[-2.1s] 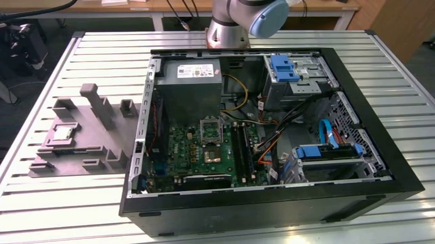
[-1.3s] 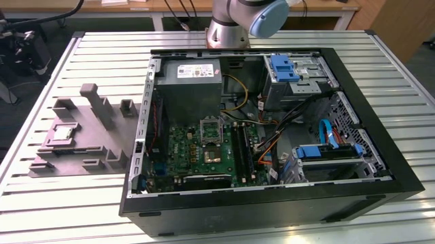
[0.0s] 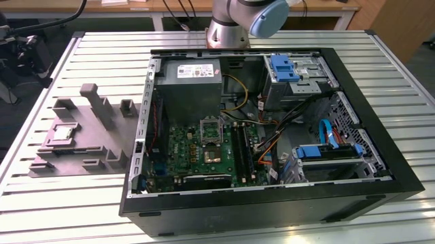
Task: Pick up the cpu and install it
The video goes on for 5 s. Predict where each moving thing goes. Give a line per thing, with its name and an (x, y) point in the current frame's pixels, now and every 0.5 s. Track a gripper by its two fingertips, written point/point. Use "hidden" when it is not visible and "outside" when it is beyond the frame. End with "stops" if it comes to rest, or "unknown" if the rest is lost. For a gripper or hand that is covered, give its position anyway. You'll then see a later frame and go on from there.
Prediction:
gripper: (51, 89)/(22, 90) (51, 89)/(23, 90) (52, 93)/(27, 93) (53, 96)/(29, 97) (55, 98)/(31, 100) (56, 99)/(32, 101) (56, 100)/(32, 101) (56, 100)/(32, 102) (57, 101)/(34, 103) (59, 103)/(35, 105) (61, 106)/(38, 108)

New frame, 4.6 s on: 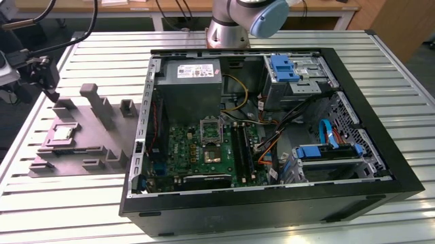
gripper: (59, 104)/(36, 105) (61, 106)/(38, 108) (62, 110)/(40, 112) (63, 113)/(41, 115) (65, 115)/(43, 117) (66, 119)/(44, 121) (68, 122)/(46, 124) (70, 124)/(49, 126) (72, 125)/(48, 127) stops

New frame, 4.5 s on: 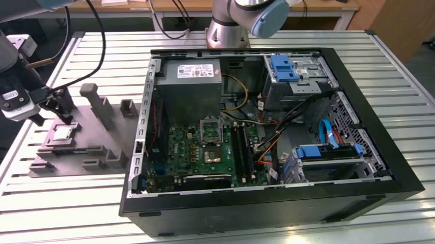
gripper: (73, 125)/(48, 127) (74, 128)/(50, 130) (75, 130)/(51, 132) (75, 131)/(52, 133) (76, 133)/(53, 135) (78, 135)/(55, 136) stops

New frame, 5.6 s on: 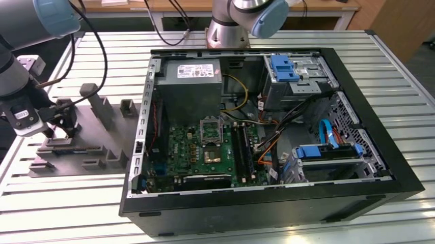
square silver CPU: (63, 134) (63, 134) (63, 134) (62, 133) (61, 133) (60, 132) (59, 131) (57, 129) stops

